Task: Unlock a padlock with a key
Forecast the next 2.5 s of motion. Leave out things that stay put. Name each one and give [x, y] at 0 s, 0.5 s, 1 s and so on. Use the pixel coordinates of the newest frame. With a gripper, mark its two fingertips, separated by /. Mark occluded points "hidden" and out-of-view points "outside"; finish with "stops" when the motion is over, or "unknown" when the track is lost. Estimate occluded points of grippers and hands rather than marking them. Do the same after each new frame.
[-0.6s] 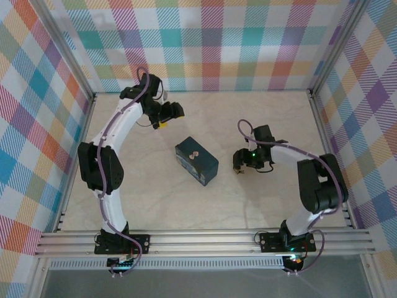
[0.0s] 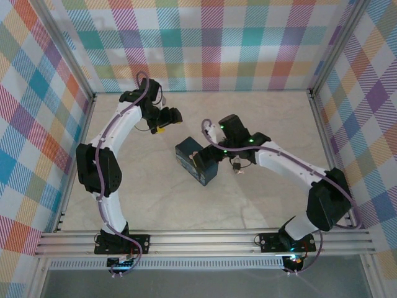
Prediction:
dark blue painted tin box: [197, 161] [197, 157] [197, 153] [195, 150] [194, 153] [194, 155]
robot's left gripper: [163, 127]/[178, 122] [159, 126]/[174, 120] [158, 126]/[173, 120] [158, 125]/[173, 120] [159, 126]/[173, 120] [148, 134]/[168, 129]
robot's right gripper: [198, 158]/[214, 147] [199, 167]/[212, 154] [201, 155]/[214, 154] [194, 154]/[209, 157] [197, 156]/[214, 153] [205, 149]/[223, 146]

